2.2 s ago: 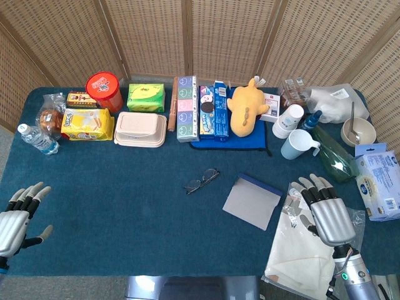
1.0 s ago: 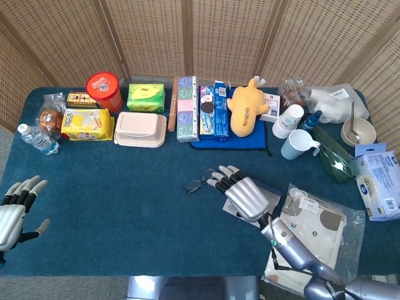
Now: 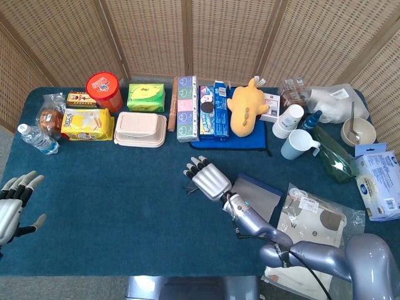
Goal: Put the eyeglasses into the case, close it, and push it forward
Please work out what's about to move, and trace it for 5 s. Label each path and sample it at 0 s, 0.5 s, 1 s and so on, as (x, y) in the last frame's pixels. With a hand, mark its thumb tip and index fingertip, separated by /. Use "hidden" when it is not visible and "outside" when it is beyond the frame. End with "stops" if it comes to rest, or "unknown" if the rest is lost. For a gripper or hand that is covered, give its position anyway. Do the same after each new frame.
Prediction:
left robot hand: (45, 215)/(43, 176) (41, 217)/(37, 178) (38, 217)/(34, 179) (36, 217)/(33, 179) (36, 217)/(32, 179) (36, 217)/(32, 179) (36, 217)/(32, 179) (36, 217)/(32, 179) (36, 217)/(33, 179) (38, 214)/(34, 175) (40, 208)/(36, 169)
right robot hand: (197, 188)/(184, 172) (196, 185)/(183, 170) (194, 182)/(182, 169) (194, 180)/(182, 168) (195, 178)/(185, 168) (196, 178)/(186, 168) (196, 177)/(187, 168) (196, 177)/(188, 169) (195, 175)/(188, 168) (197, 176)/(190, 168) (203, 177)/(196, 169)

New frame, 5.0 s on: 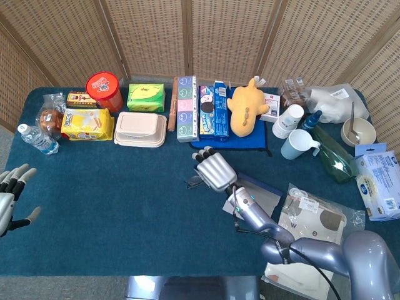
dark wire-frame eyeglasses: (203, 178) (222, 182) (239, 196) (247, 204) (252, 203) (261, 195) (259, 195) (258, 195) (258, 196) (258, 192) (258, 188)
left robot hand: (39, 208)/(36, 169) (48, 206)/(45, 167) (50, 207)/(47, 168) (48, 209)/(45, 170) (46, 210)/(42, 171) (45, 212)/(41, 172) (45, 212)/(42, 172) (44, 212)/(41, 172) (43, 212)/(39, 172) stops
right robot hand: (201, 177)/(195, 169) (221, 180)/(216, 172) (238, 194)/(233, 186) (246, 201)/(241, 193) (252, 200)/(247, 192) (262, 194)/(257, 185) (263, 194)/(255, 180) (256, 195)/(244, 176) (248, 196)/(232, 172) (246, 189)/(229, 162) (248, 187)/(232, 158)

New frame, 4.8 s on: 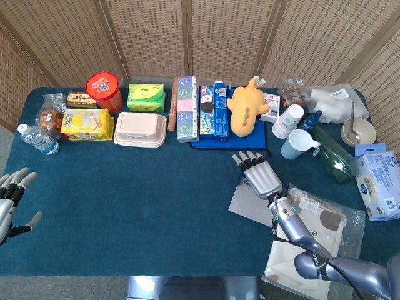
dark wire-frame eyeglasses: (258, 188) (258, 188) (258, 188) (258, 189) (255, 200) (251, 210) (251, 210) (244, 216) (235, 226) (232, 236) (228, 244)
blue folding glasses case: (257, 199) (257, 199) (257, 199) (257, 199) (254, 211) (252, 221) (252, 221) (244, 227) (236, 237) (232, 247) (229, 257)
left robot hand: (41, 212)/(36, 173) (42, 213)/(38, 174) (44, 212)/(41, 173) (49, 212)/(47, 173) (50, 214)/(48, 175) (45, 217)/(41, 178) (48, 216)/(45, 177) (50, 216)/(47, 177) (46, 217)/(42, 178) (45, 218)/(40, 179) (44, 219)/(39, 180)
right robot hand: (246, 183)/(234, 156) (251, 194)/(229, 161) (249, 191)/(238, 156) (260, 199)/(251, 171) (259, 210)/(250, 185) (252, 220)/(242, 194) (265, 217)/(258, 192) (258, 227)/(249, 203) (247, 237)/(238, 213) (243, 247)/(233, 222) (240, 256)/(228, 231)

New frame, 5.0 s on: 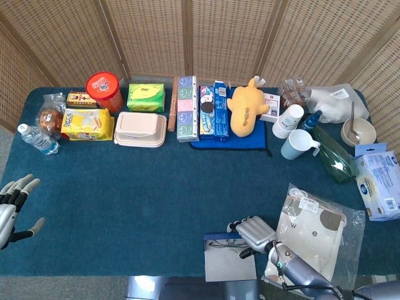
left robot hand: (44, 219)/(39, 180) (43, 217)/(39, 178) (41, 214)/(36, 175) (37, 213)/(29, 172) (34, 214)/(25, 174) (28, 217)/(17, 178) (19, 223)/(6, 182) (14, 229)/(0, 189) (11, 234)/(0, 194) (7, 237)/(0, 197) (4, 238)/(0, 198)
right robot hand: (240, 256)/(228, 231) (238, 256)/(224, 230) (241, 251)/(219, 212) (256, 257)/(241, 219) (261, 274)/(243, 235) (261, 283)/(238, 246) (252, 292)/(229, 255) (248, 298)/(224, 261) (246, 295)/(222, 259) (243, 291)/(219, 255) (240, 284)/(215, 251)

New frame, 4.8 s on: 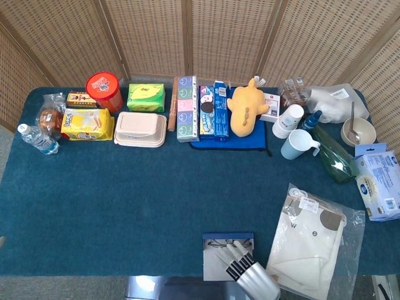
dark wire-frame eyeglasses: (228, 244) (226, 239) (225, 238) (224, 237) (220, 234) hidden hidden hidden hidden hidden hidden
blue folding glasses case: (229, 257) (227, 249) (225, 245) (224, 243) (220, 239) (216, 233) (213, 229) stops
right robot hand: (241, 289)/(216, 255) (238, 277)/(214, 246) (233, 269)/(217, 248) (230, 266)/(217, 251) (226, 260)/(215, 246) (221, 248)/(208, 234) (219, 237)/(203, 219) (218, 232)/(202, 211) (216, 238)/(194, 213) stops

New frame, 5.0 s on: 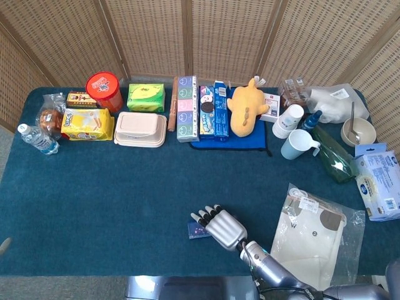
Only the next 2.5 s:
blue folding glasses case: (212, 227) (216, 210) (221, 197) (228, 192) stops
left robot hand: (10, 239)/(0, 199) (18, 235)/(8, 195) (29, 230)/(20, 191) (43, 224)/(37, 185) (52, 227)/(47, 188) (54, 233)/(49, 195)
right robot hand: (214, 238)/(191, 214) (218, 221)/(199, 200) (225, 207)/(207, 184) (236, 198)/(217, 168) (262, 198)/(247, 169) (307, 224)/(298, 187)

